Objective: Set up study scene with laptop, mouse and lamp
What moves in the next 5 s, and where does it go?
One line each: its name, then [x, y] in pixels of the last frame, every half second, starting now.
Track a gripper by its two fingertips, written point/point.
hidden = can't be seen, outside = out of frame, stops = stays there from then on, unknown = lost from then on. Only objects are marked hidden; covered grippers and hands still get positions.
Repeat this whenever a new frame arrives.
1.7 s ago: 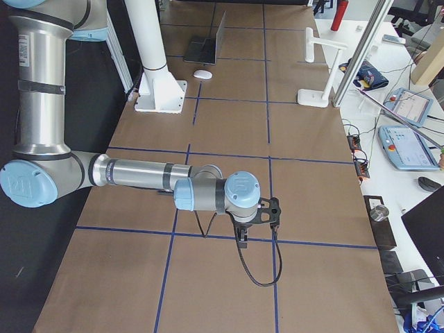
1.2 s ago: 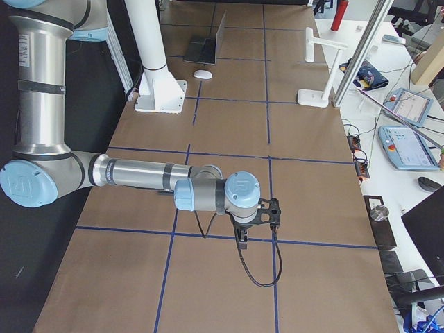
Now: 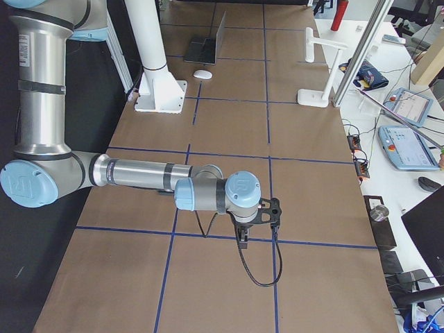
robot's left gripper: outside outside outside outside outside [226, 5]/[238, 9] [224, 11]/[237, 15] [221, 16]/[233, 19] [218, 19]/[231, 23] stops

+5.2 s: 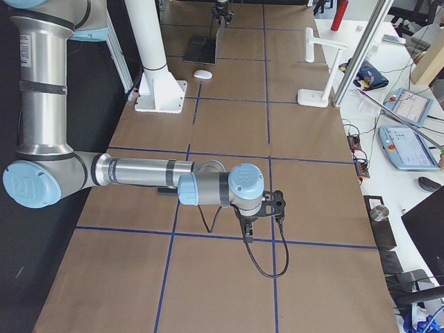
grey open laptop: [207, 46] [214, 46] [221, 46] [228, 46] [239, 51] [249, 57] [250, 67] [250, 76] [250, 85] [251, 88] [252, 90]
robot's left gripper: [219, 22]/[228, 25] [222, 20]/[223, 20] [223, 16]/[224, 16] [240, 18]/[241, 18] [256, 20]/[257, 20] [266, 26]/[267, 26] [269, 35]/[270, 35] [266, 44]/[266, 44] [265, 52]/[266, 52] [269, 58]/[270, 57] [268, 60]/[269, 60]

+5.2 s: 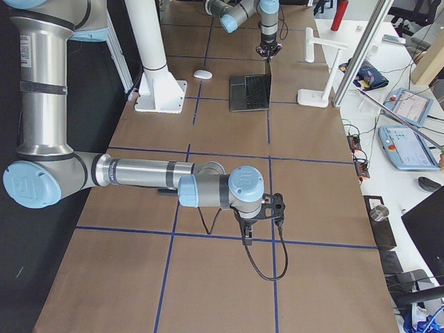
robot's left gripper: [268, 61]/[269, 61] [268, 63]/[269, 63] [269, 65]/[270, 64] [264, 64]/[275, 63] [255, 53]/[272, 52] [243, 36]/[257, 39] [236, 26]/[247, 31] [229, 17]/[236, 24] [229, 14]/[234, 21] stops
robot's right gripper: [247, 213]/[247, 238] [247, 213]/[247, 238] [247, 213]/[248, 239] [247, 214]/[247, 239] [248, 213]/[248, 239] [251, 201]/[252, 226] [243, 175]/[244, 198] [235, 155]/[232, 175] [214, 160]/[209, 179] [199, 166]/[193, 184] [190, 173]/[184, 189]

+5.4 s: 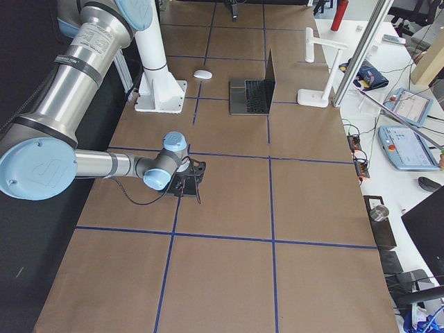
black mouse pad: [178, 183] [178, 183] [178, 183] [178, 183] [182, 177] [186, 171] [190, 165] [210, 146] [230, 126] [235, 122] [238, 120]
robot's left gripper: [229, 13]/[234, 20] [229, 13]/[235, 20] [229, 13]/[235, 21] [229, 13]/[235, 21] [229, 14]/[235, 21] [230, 14]/[235, 21] [230, 14]/[235, 21] [232, 13]/[237, 20] [235, 11]/[241, 18] [236, 10]/[242, 17] [237, 8]/[243, 15]
robot's right gripper: [187, 179]/[182, 195] [183, 190]/[178, 208] [183, 191]/[178, 208] [183, 186]/[178, 203] [182, 191]/[180, 199] [181, 193]/[181, 193] [191, 178]/[191, 178] [210, 155]/[210, 156] [231, 130]/[231, 130] [238, 121]/[238, 121] [239, 121]/[239, 122]

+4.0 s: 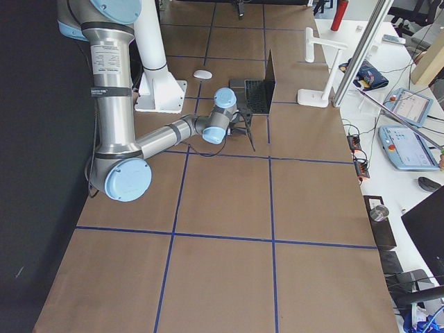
robot's left gripper: [235, 11]/[241, 18] [236, 10]/[242, 17] [238, 8]/[243, 15] [238, 8]/[244, 15] [238, 8]/[244, 15] [238, 11]/[243, 18] [225, 28]/[228, 37] [214, 47]/[213, 55] [206, 58]/[204, 66] [205, 64]/[203, 72] [204, 67]/[202, 75]
robot's right gripper: [232, 129]/[232, 129] [238, 121]/[238, 121] [239, 121]/[239, 122] [241, 124]/[241, 124] [242, 120]/[242, 131] [248, 117]/[246, 132] [250, 115]/[249, 129] [253, 122]/[256, 136] [253, 132]/[257, 146] stops

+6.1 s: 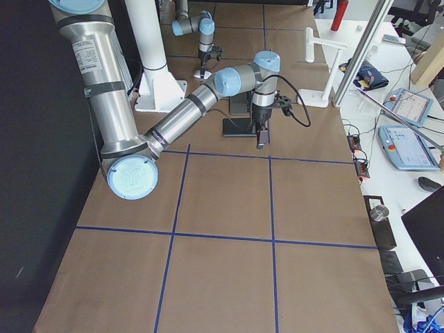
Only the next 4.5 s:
white computer mouse: [203, 74] [207, 73] [211, 72] [217, 74] [224, 84] [231, 95] [236, 102] hidden hidden hidden
robot's left gripper: [204, 69]/[202, 77] [203, 70]/[203, 76] [207, 68]/[207, 73] [219, 70]/[220, 75] [229, 79]/[230, 85] [233, 91]/[235, 96] [237, 101]/[239, 107] [241, 109]/[243, 115] [240, 113]/[242, 120] [240, 117]/[242, 123]
robot's right gripper: [254, 134]/[259, 148] [254, 134]/[259, 148] [254, 134]/[259, 149] [250, 141]/[255, 158] [245, 157]/[250, 176] [246, 169]/[251, 189] [248, 164]/[253, 184] stops

